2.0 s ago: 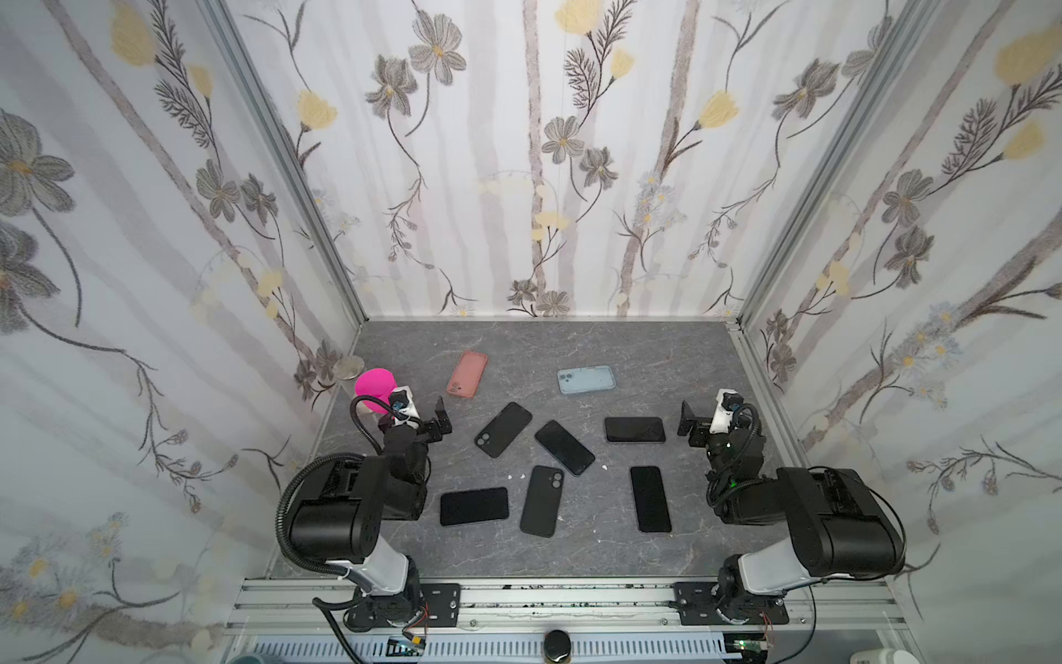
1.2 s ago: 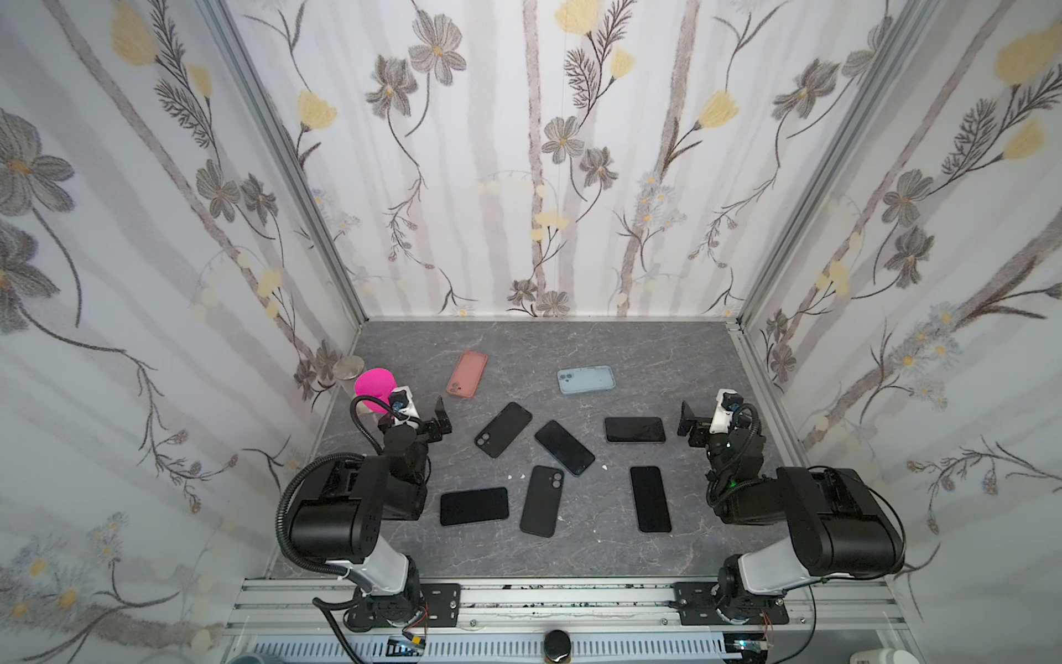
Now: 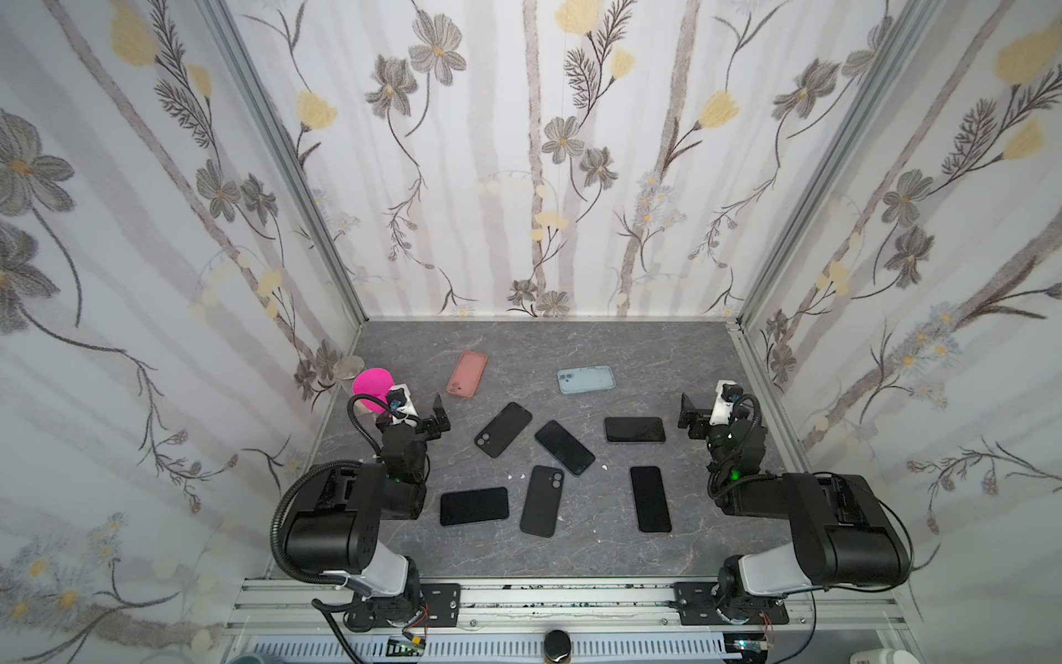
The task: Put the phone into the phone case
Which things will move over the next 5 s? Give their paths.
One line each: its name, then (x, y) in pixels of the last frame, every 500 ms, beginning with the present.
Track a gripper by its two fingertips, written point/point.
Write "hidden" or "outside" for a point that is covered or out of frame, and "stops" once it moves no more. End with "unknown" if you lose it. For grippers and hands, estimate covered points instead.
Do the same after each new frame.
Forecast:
robot's left gripper: (394, 404)/(434, 396) (402, 349)/(439, 343) (450, 375)/(480, 373) (466, 417)/(491, 409) (467, 427)/(493, 419) (468, 428)/(495, 422) (468, 429)/(495, 423) (467, 428)/(494, 422) (466, 426)/(494, 420) (468, 421)/(495, 415) (471, 415)/(498, 409)
robot's right gripper: (683, 395)/(722, 396) (651, 357)/(685, 353) (577, 402)/(607, 390) (553, 446)/(581, 426) (562, 457)/(590, 437) (561, 462)/(589, 440) (564, 465)/(589, 444) (567, 461)/(588, 444) (569, 457)/(588, 443) stops

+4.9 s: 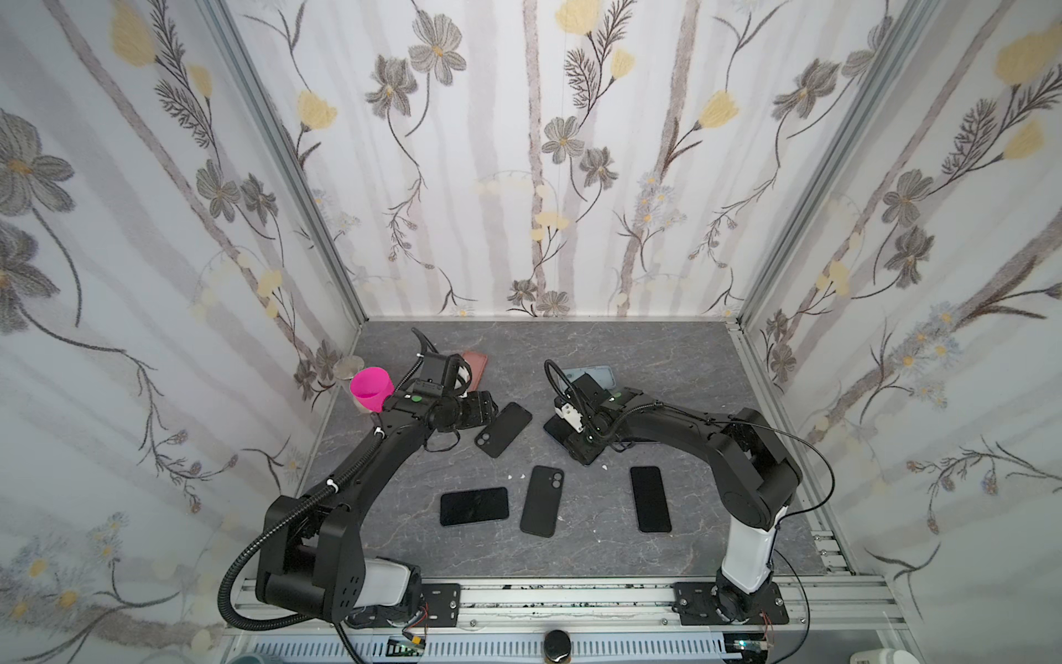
dark blue phone: (573, 438) (573, 433) (567, 412) (558, 407) (558, 405) (555, 400) (549, 378) (532, 338) (513, 334) stops
robot's left gripper: (470, 416)/(498, 410) (475, 413)/(502, 407) (503, 396)/(525, 388) (529, 393)/(542, 388) (539, 393)/(539, 393) (534, 388)/(535, 387) (529, 366)/(530, 365) (507, 332)/(508, 331) (480, 330)/(481, 330) (480, 343)/(480, 343) (476, 339)/(477, 339)
robot's right gripper: (574, 454)/(593, 437) (575, 449)/(593, 432) (571, 427)/(590, 410) (557, 426)/(575, 405) (555, 428)/(572, 407) (552, 423)/(568, 401) (545, 399)/(572, 372) (582, 339)/(614, 330) (588, 334)/(602, 326) (548, 346)/(556, 343) (538, 341)/(540, 338)

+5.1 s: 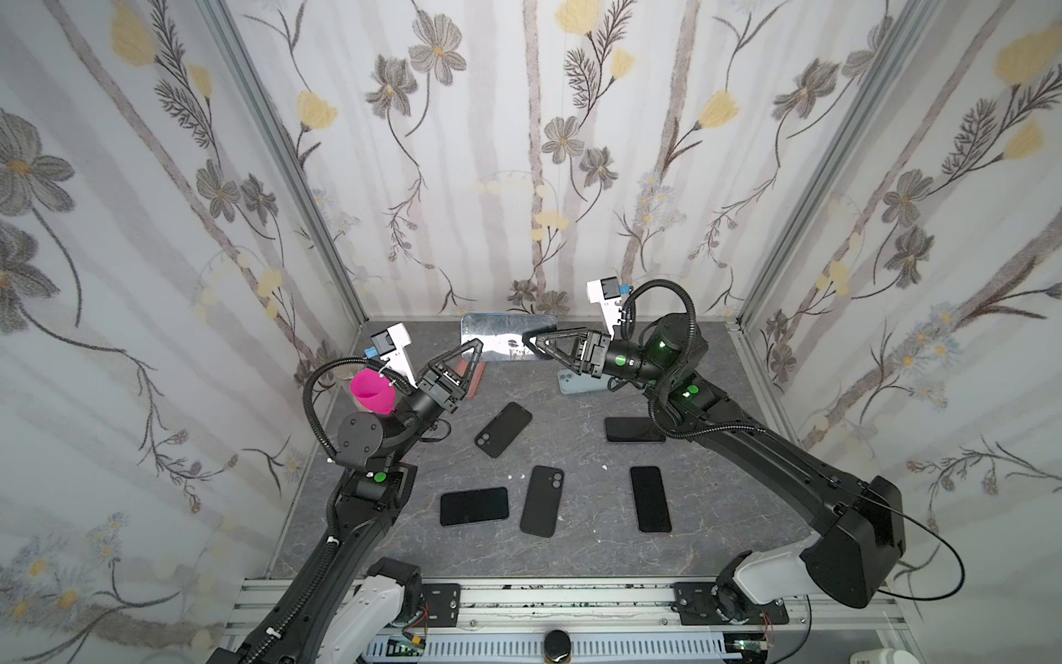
dark blue phone: (508, 335) (504, 334) (509, 335) (528, 329) (548, 327) (554, 350) (548, 374) (543, 383) (546, 387) (558, 410) (543, 412)
black phone case: (503, 428) (503, 428) (503, 428) (503, 428) (503, 428) (503, 428) (503, 428) (504, 430) (518, 433) stops
robot's left gripper: (476, 339)/(476, 339) (471, 336)/(472, 337) (476, 337)/(476, 338) (471, 339)/(475, 339) (461, 345)/(488, 349) (485, 369)/(516, 385) (470, 409)/(487, 403) (473, 449)/(481, 445) (487, 436)/(487, 435) (494, 436)/(504, 432) (484, 438)/(494, 433)
robot's right gripper: (538, 340)/(539, 337) (537, 337)/(537, 334) (532, 334)/(532, 334) (554, 327)/(554, 327) (572, 317)/(573, 317) (564, 343)/(565, 343) (559, 373)/(560, 374) (550, 376)/(551, 376) (556, 379)/(557, 379) (564, 404)/(566, 404) (549, 406)/(550, 406)

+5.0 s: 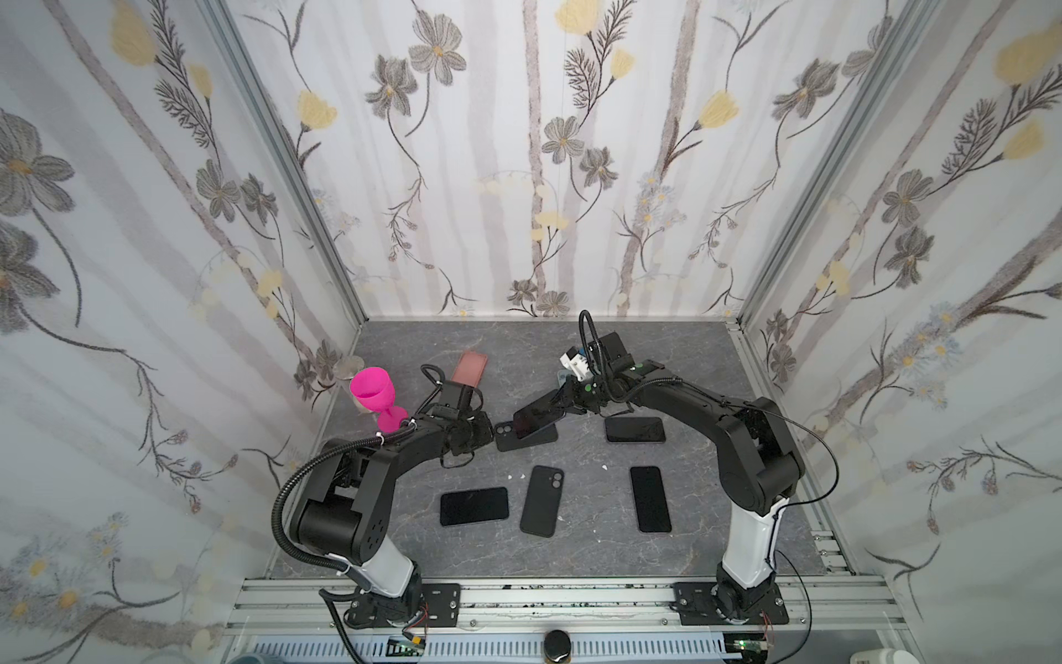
dark blue phone: (543, 412) (529, 420) (528, 425) stops
robot's right gripper: (549, 406)/(550, 406) (539, 411)/(540, 412) (537, 418)/(538, 419) (537, 423)/(538, 424) (538, 427)/(541, 429) (540, 428)/(548, 432) (547, 424)/(560, 427) (555, 437)/(558, 437) stops

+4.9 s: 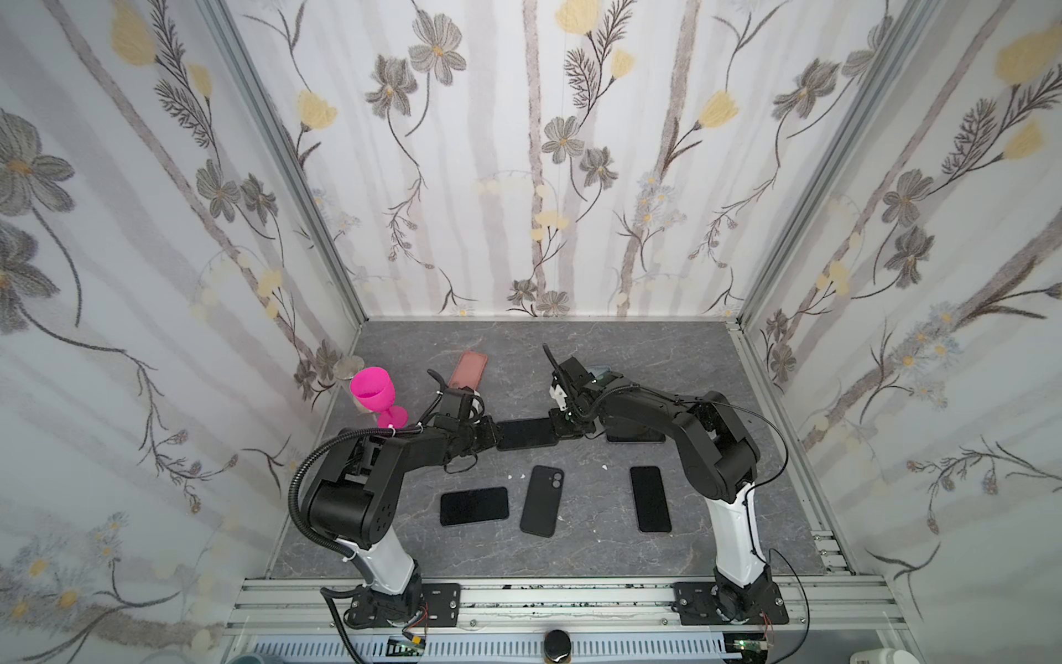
robot's left gripper: (493, 441)/(500, 438) (485, 439)/(493, 436) (485, 438)/(493, 435) (487, 438)/(495, 434) (495, 436)/(503, 432) (495, 435)/(503, 431) (490, 432)/(498, 428) (473, 395)/(486, 392) (462, 411)/(488, 418) (447, 418)/(487, 438) (447, 417)/(486, 437)
robot's right gripper: (557, 443)/(560, 442) (550, 422)/(559, 421) (551, 422)/(555, 421) (553, 421)/(557, 421) (554, 423)/(556, 423) (556, 427)/(557, 426) (548, 420)/(555, 417) (523, 374)/(531, 368) (529, 404)/(538, 379) (524, 440)/(526, 403) (528, 448)/(530, 414)

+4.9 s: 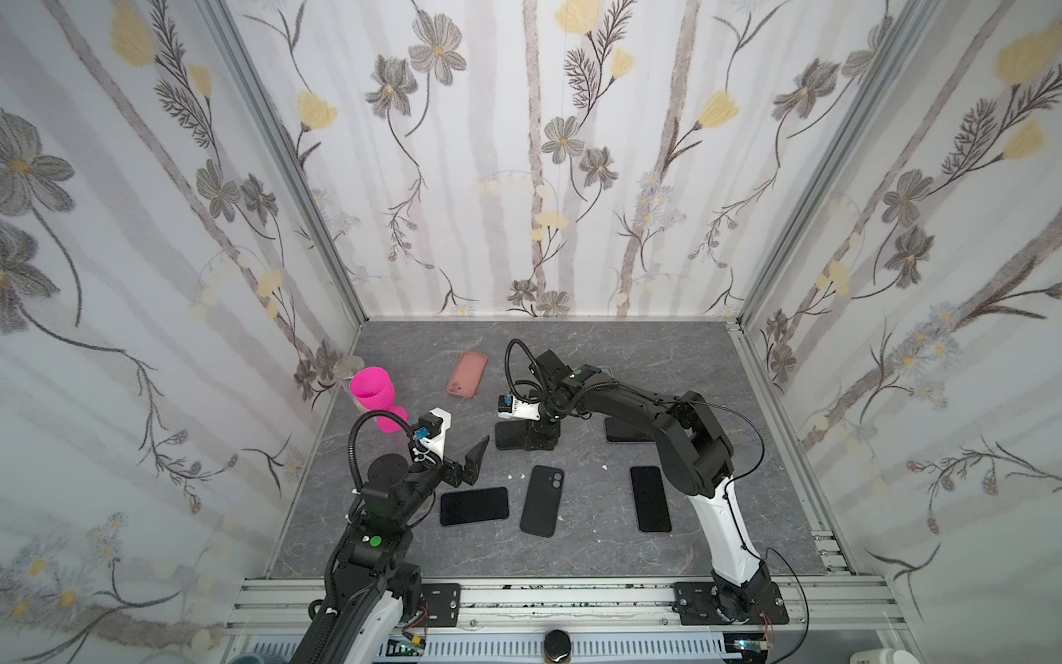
dark blue phone: (526, 433) (526, 432) (529, 420) (533, 403) (534, 388) (534, 384) (534, 385) (541, 385) stops
black phone case: (526, 433) (526, 432) (529, 420) (533, 403) (534, 388) (534, 384) (534, 385) (541, 385) stops
robot's left gripper: (447, 417)/(486, 437) (447, 418)/(487, 437) (442, 415)/(482, 433) (437, 415)/(479, 430) (435, 414)/(477, 428) (434, 414)/(477, 427) (431, 403)/(475, 415) (459, 373)/(498, 384) (497, 367)/(531, 377) (546, 367)/(574, 378) (579, 393)/(602, 402)
robot's right gripper: (527, 447)/(529, 413) (528, 448)/(530, 416) (522, 433)/(533, 406) (515, 397)/(536, 383) (521, 377)/(544, 371) (520, 372)/(546, 368) (514, 378)/(542, 370) (577, 356)/(607, 345) (623, 341)/(650, 326) (642, 413)/(661, 381) (638, 427)/(653, 398)

